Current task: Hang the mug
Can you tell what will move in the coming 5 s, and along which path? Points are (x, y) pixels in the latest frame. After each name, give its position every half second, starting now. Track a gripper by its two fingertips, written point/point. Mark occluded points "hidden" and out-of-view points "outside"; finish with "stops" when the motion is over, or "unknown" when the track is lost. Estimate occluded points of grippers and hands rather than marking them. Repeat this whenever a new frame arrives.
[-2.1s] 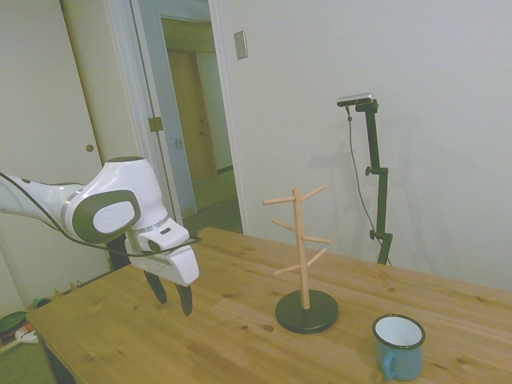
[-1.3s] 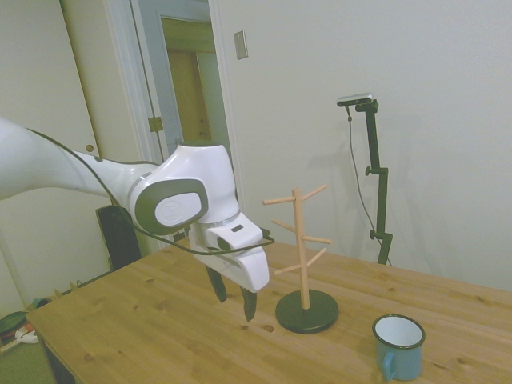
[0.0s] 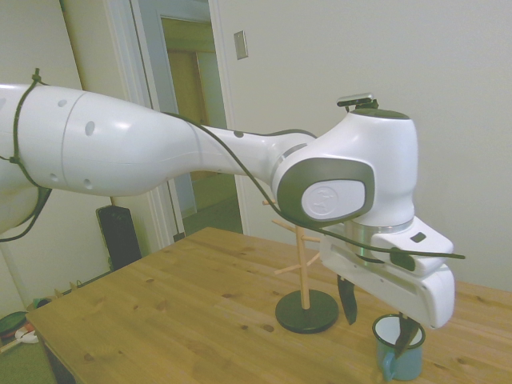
blue enamel mug: (398, 348) (398, 348) (398, 348) (398, 348) (398, 348) (396, 343) (394, 339) (389, 335) (382, 333) (377, 332) (376, 324)
gripper: (396, 351)/(353, 320) (450, 368)/(399, 332) (454, 356)/(405, 325) (442, 349)/(397, 322) (437, 354)/(394, 327) (435, 351)/(393, 326) (432, 350)/(391, 327) (424, 346)/(389, 326) (411, 343)/(394, 333) (397, 340)/(396, 339) (398, 328)/(398, 328)

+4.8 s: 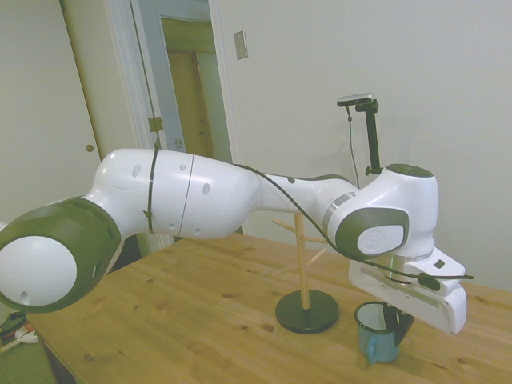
blue enamel mug: (377, 332) (375, 313) (373, 280) (373, 256) (371, 243) (367, 234) (362, 225) (356, 222) (354, 222) (352, 227) (332, 228)
gripper: (398, 338)/(398, 338) (398, 316)/(398, 316) (397, 288)/(397, 288) (396, 258)/(396, 258) (391, 241)/(391, 241) (390, 232)/(390, 232) (383, 228)/(383, 228) (374, 224)/(374, 224) (372, 224)/(372, 224) (369, 230)/(369, 230) (347, 230)/(347, 230)

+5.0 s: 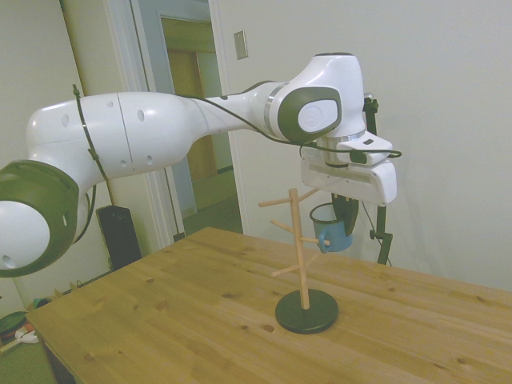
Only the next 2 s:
blue enamel mug: (332, 228) (322, 236) (312, 275) (310, 270) (314, 267)
gripper: (347, 230)/(347, 230) (338, 240)/(338, 240) (346, 245)/(341, 243) (358, 253)/(339, 244) (390, 280)/(352, 259)

